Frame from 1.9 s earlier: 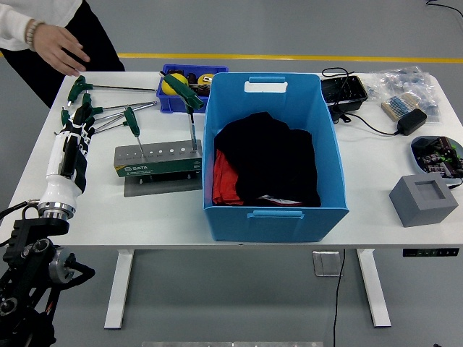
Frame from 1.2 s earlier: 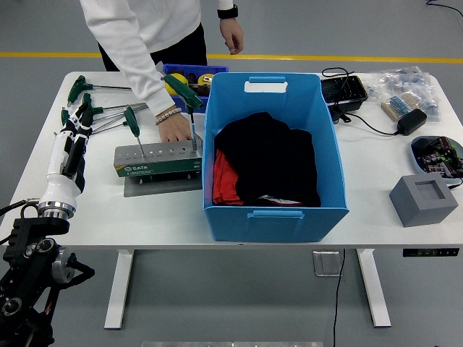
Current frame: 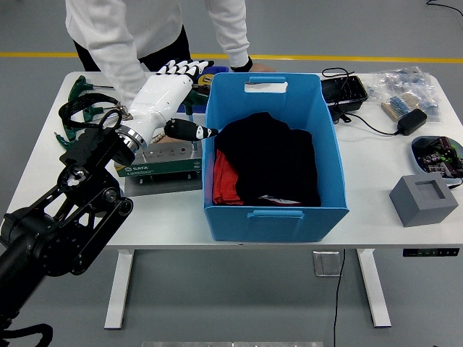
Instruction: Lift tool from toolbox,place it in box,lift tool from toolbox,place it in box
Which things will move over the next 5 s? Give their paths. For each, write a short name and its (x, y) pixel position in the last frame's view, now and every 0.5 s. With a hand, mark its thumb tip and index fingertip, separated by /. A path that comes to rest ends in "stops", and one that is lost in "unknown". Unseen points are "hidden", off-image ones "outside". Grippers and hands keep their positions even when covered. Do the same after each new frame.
large green T-handle hex key: (187, 116) (187, 116) (187, 116) (187, 116) (187, 116) (190, 117) (190, 114) (197, 101) (206, 89) (220, 65) (276, 96)
left robot hand: (217, 132)/(213, 63) (209, 120)/(207, 61) (202, 118)/(192, 74) (197, 119)/(182, 84) (201, 118)/(181, 87) (209, 114)/(186, 87) (212, 106)/(187, 82) (212, 94)/(195, 68) (219, 85)/(208, 56) (235, 61)/(224, 28) (288, 93)/(280, 58)
human hand with watch on the right: (252, 77)/(269, 78) (252, 77)/(269, 78) (252, 77)/(269, 78) (252, 77)/(269, 78) (252, 77)/(269, 78) (252, 77)/(269, 78) (252, 77)/(269, 78) (252, 77)/(269, 78) (252, 77)/(269, 78) (257, 71)/(277, 73) (248, 67)/(266, 72)

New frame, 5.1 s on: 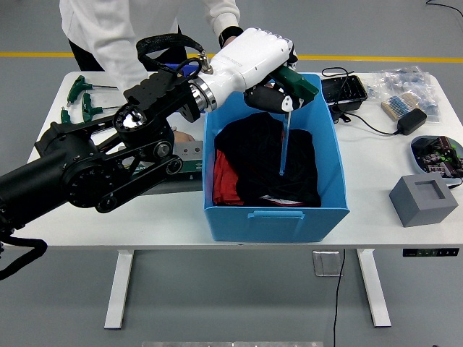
large green T-handle hex key: (289, 106) (282, 160) (269, 154) stops
left robot hand: (301, 103)/(294, 67) (295, 161)/(291, 132) (289, 155)/(285, 123) (319, 143)/(320, 97) (334, 128)/(338, 68) (273, 145)/(283, 90) (203, 142)/(200, 98) (181, 157)/(174, 127) (167, 159)/(155, 136) (158, 161)/(143, 142) (155, 162)/(140, 144)
right robot hand: (434, 346)/(433, 346) (434, 346)/(433, 342) (434, 346)/(433, 336) (435, 346)/(434, 335) (436, 346)/(435, 338) (435, 346)/(434, 340) (435, 346)/(433, 343) (434, 346)/(433, 345) (435, 346)/(433, 343) stops
human hand with bracelet on the left: (196, 144)/(188, 155) (196, 144)/(188, 155) (196, 144)/(188, 155) (194, 143)/(185, 154) (187, 138)/(174, 150) (163, 145)/(144, 155) (162, 144)/(138, 155) stops
human hand with watch on the right: (246, 67)/(263, 72) (264, 72)/(277, 72) (250, 77)/(267, 79) stops

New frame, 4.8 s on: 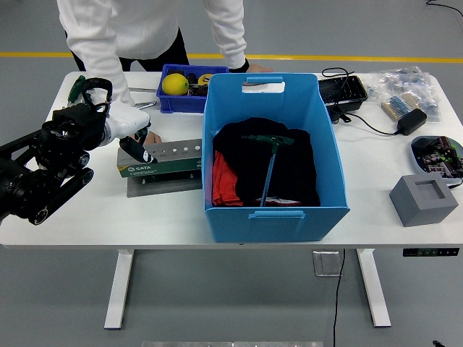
large green T-handle hex key: (271, 156) (271, 156) (271, 156) (272, 156) (282, 157) (287, 158) (287, 158) (287, 158) (285, 156) (277, 151) (275, 150)
small green T-handle hex key: (140, 134) (137, 134) (140, 131) (144, 126) (165, 113) (188, 94) (245, 103) (295, 124) (311, 141) (310, 152) (308, 153)
grey and green SATA tool rack: (163, 167) (161, 168) (163, 168) (165, 168) (174, 170) (179, 172) (178, 172) (175, 172) (172, 172) stops
light blue box with clothes: (271, 158) (271, 158) (271, 158) (272, 158) (284, 158) (291, 158) (291, 158) (291, 158) (289, 157) (278, 152) (275, 151)
left robot hand: (156, 161)/(141, 143) (153, 163)/(137, 145) (151, 151)/(139, 138) (154, 139)/(143, 130) (180, 126)/(163, 115) (202, 107)/(185, 92) (256, 117)/(240, 100) (299, 146)/(300, 118) (299, 162)/(313, 126) (300, 141)/(310, 96) (248, 108)/(242, 81)
human hand with bracelet on the left: (161, 144)/(137, 155) (161, 145)/(137, 156) (162, 145)/(138, 156) (164, 145)/(140, 156) (166, 148)/(144, 158) (168, 150)/(146, 160) (167, 150)/(145, 160) (162, 145)/(146, 159) (122, 117)/(107, 132) (68, 66)/(51, 75) (68, 16)/(59, 25)
human hand with watch on the right: (250, 77)/(267, 79) (250, 77)/(267, 79) (250, 77)/(267, 79) (250, 77)/(267, 79) (250, 77)/(267, 79) (250, 77)/(267, 80) (250, 76)/(267, 79) (251, 75)/(267, 84) (252, 77)/(267, 89) (246, 74)/(263, 84) (246, 68)/(263, 85)

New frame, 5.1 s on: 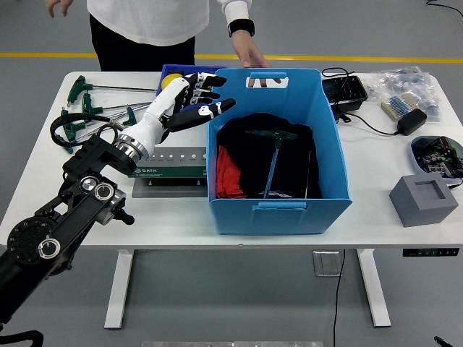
left robot hand: (234, 102)/(225, 80) (161, 104)/(158, 90) (136, 102)/(134, 96) (131, 101)/(130, 95) (126, 101)/(124, 94) (114, 103)/(112, 96) (118, 109)/(117, 100) (117, 109)/(115, 99) (120, 106)/(117, 94) (123, 103)/(122, 91) (139, 105)/(139, 93)
right robot hand: (436, 346)/(435, 338) (437, 346)/(435, 336) (437, 346)/(435, 335) (435, 346)/(434, 336) (434, 346)/(433, 338) (430, 346)/(428, 343) (426, 346)/(425, 343) outside outside outside outside
human hand with bracelet on the left: (71, 6)/(64, 16) (74, 23)/(64, 33) outside outside outside outside outside outside outside outside outside

